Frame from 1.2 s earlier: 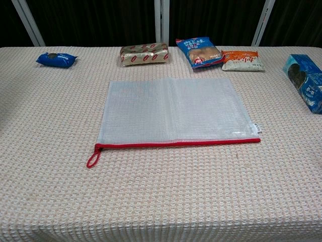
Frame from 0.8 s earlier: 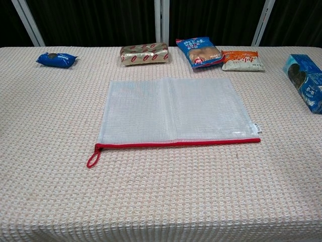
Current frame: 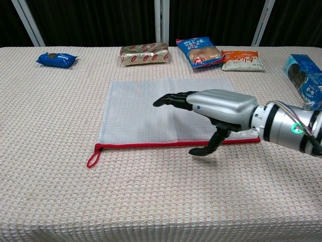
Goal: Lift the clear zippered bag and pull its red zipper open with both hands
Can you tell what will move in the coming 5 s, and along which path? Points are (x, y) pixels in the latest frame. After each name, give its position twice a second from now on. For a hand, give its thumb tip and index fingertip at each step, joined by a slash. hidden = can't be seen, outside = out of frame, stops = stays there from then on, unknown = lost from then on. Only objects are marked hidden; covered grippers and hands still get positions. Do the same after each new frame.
clear mesh bag with red zipper: (175, 111) (172, 100) (172, 100) (172, 100) (172, 100) (172, 98) (177, 90) (180, 86) (178, 86) (178, 87) (176, 88)
left robot hand: outside outside outside outside outside outside outside (98, 85)/(113, 52) (122, 84)/(132, 67) (125, 81)/(130, 70) (121, 78)/(121, 68)
right robot hand: (191, 152)/(154, 105) (184, 121)/(155, 79) (148, 138)/(122, 114) (132, 143)/(118, 134) (125, 138)/(118, 133) (119, 113)/(117, 111) (112, 60)/(109, 58) (105, 36)/(102, 33) (103, 33)/(99, 31) (107, 34)/(103, 32) (116, 40)/(112, 37)

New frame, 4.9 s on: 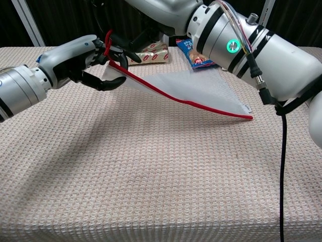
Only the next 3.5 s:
clear mesh bag with red zipper: (178, 87) (168, 91) (164, 87) (146, 76) (127, 72) (136, 81) (146, 89) (153, 96)
left robot hand: (125, 79)/(125, 70) (107, 74)/(107, 63) (102, 63)/(100, 54) (82, 44)/(81, 39) (59, 55)/(58, 48) outside outside outside
right robot hand: (112, 36)/(108, 34) (135, 54)/(131, 51) (131, 67)/(127, 63) (154, 75)/(150, 71) (215, 91)/(211, 88) outside outside outside

